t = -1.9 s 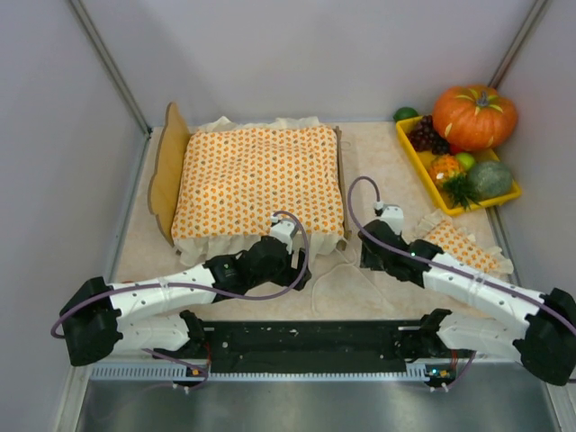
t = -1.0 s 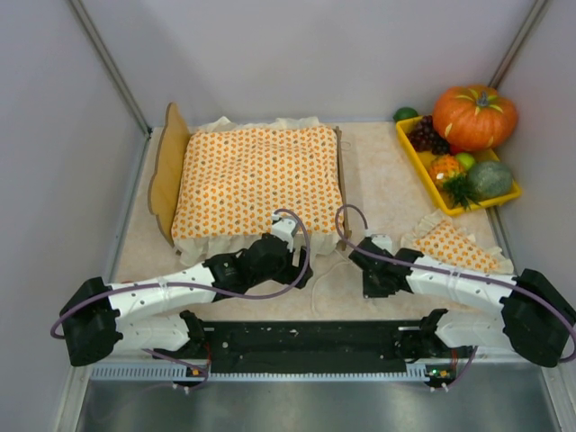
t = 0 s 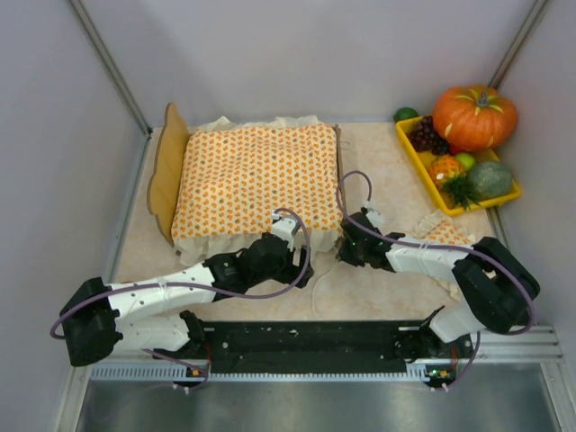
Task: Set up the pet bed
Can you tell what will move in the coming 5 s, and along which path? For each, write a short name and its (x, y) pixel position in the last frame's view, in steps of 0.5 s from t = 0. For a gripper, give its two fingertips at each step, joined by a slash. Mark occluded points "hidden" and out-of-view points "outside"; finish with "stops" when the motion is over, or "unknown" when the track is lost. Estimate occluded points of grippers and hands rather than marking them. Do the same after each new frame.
robot's left gripper: (287, 262)/(312, 272) (293, 261)/(318, 272) (299, 260)/(323, 271) (303, 260)/(326, 271) (303, 261)/(326, 272) (303, 261)/(327, 272) (304, 261)/(327, 272) (318, 266)/(336, 277) (344, 272)/(350, 275) (350, 271)/(350, 271) (346, 268)/(346, 268)
robot's right gripper: (339, 254)/(339, 254) (334, 243)/(347, 248) (357, 234)/(370, 238) (349, 248)/(361, 249) (346, 243)/(351, 243) (348, 244)/(348, 244) (356, 262)/(356, 262) (357, 265)/(357, 265) stops

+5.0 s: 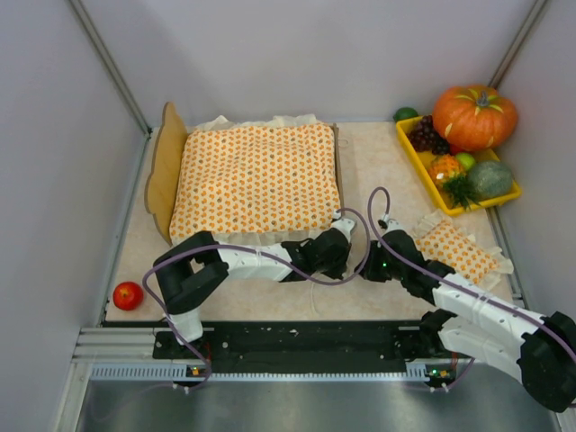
robot's left gripper: (346, 268)/(346, 268) (349, 264)/(349, 264) (359, 266)/(359, 266) (353, 272)/(353, 272) (344, 266)/(349, 268) (328, 262)/(335, 266) (332, 262)/(338, 264) (328, 263)/(333, 265) (328, 262)/(333, 264) (325, 262)/(332, 264) (318, 265)/(330, 269)
robot's right gripper: (356, 269)/(356, 269) (355, 269)/(355, 269) (354, 269)/(354, 269) (354, 270)/(357, 270) (359, 269)/(368, 270) (355, 259)/(365, 260) (352, 249)/(357, 250) (340, 251)/(346, 251) (336, 254)/(343, 253) (340, 250)/(341, 250) (348, 258)/(348, 258)

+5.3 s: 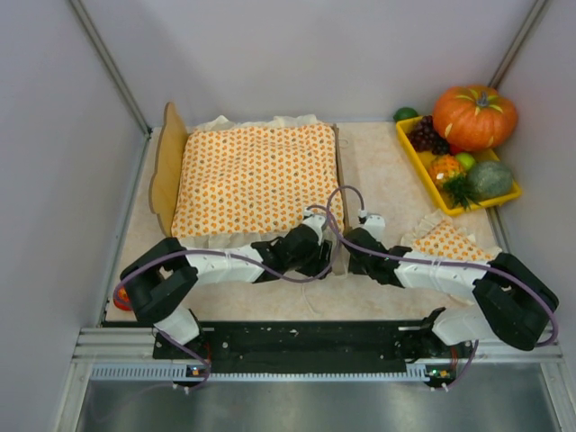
robot's left gripper: (315, 263)/(331, 269) (312, 266)/(327, 277) (330, 270)/(340, 280) (327, 274)/(327, 274) (289, 251)/(289, 251) (267, 271)/(267, 271) (266, 274)/(266, 274) (274, 272)/(274, 272) stops
robot's right gripper: (355, 262)/(355, 262) (372, 270)/(372, 270) (373, 272)/(373, 272) (377, 267)/(377, 267) (390, 239)/(390, 239) (397, 210)/(397, 210) (411, 195)/(411, 195) (355, 256)/(370, 257) (337, 248)/(354, 245) (329, 246)/(344, 243) (339, 240)/(339, 240)

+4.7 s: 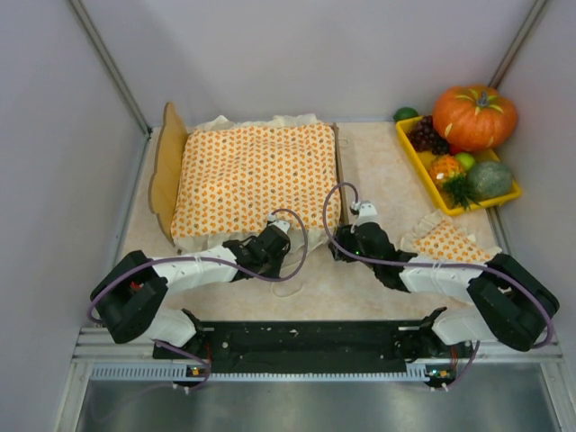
wooden pet bed frame: (249, 182) (251, 181) (252, 181) (252, 181) (252, 181) (261, 181) (276, 182) stops
orange patterned mattress with ties: (258, 184) (259, 183) (260, 183) (260, 183) (260, 183) (268, 183) (283, 184) stops
robot's left gripper: (276, 273)/(276, 273) (275, 272)/(275, 272) (274, 270)/(274, 270) (271, 270)/(276, 271) (256, 252)/(285, 257) (222, 231)/(256, 233) (213, 226)/(248, 229) (206, 221)/(241, 222) (157, 231)/(193, 220) (148, 233)/(179, 216) (148, 233)/(180, 215)
robot's right gripper: (330, 243)/(342, 242) (346, 238)/(346, 238) (363, 232)/(363, 232) (359, 233)/(369, 233) (348, 214)/(369, 215) (356, 211)/(357, 211) (370, 209)/(382, 208) (310, 213)/(328, 210) (247, 232)/(264, 229) (206, 239)/(222, 233) (203, 243)/(218, 234)

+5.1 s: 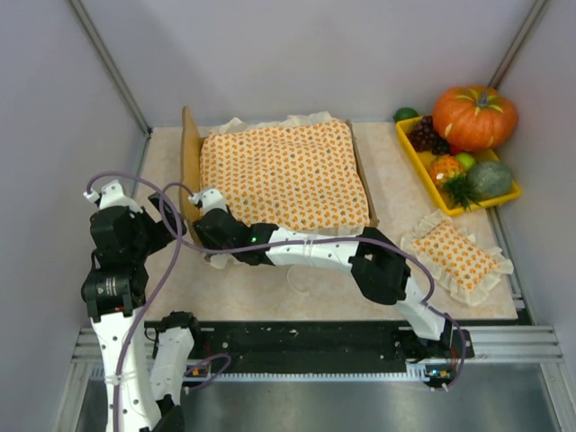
robot's left gripper: (149, 233)/(180, 216) (153, 234)/(184, 217) (155, 233)/(186, 218) (200, 224)/(223, 223) (218, 239)/(236, 239) (219, 241)/(233, 238) (222, 232)/(233, 230) (230, 224)/(235, 223) (227, 224)/(227, 224) (219, 205)/(219, 205) (221, 195)/(221, 195)
robot's right gripper: (205, 241)/(219, 232) (214, 235)/(215, 234) (222, 230)/(222, 230) (231, 198)/(231, 198) (240, 191)/(240, 191) stops

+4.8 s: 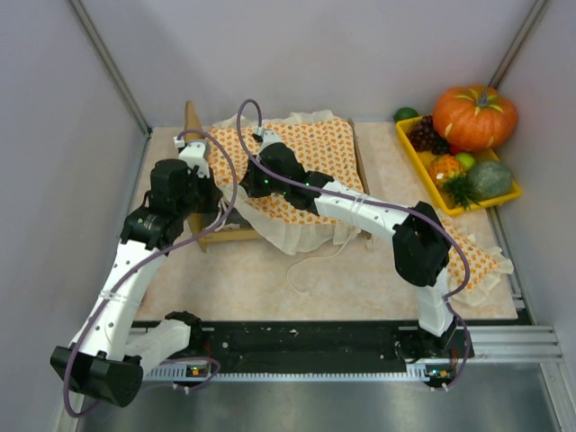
robot's left gripper: (220, 193)/(220, 193) (212, 197)/(212, 197) (227, 185)/(227, 185) (237, 190)/(237, 190) (232, 207)/(232, 207) (202, 211)/(226, 210) (216, 224)/(233, 220) (227, 220)/(239, 216) (233, 218)/(241, 213) (239, 211)/(239, 211) (229, 201)/(229, 201)

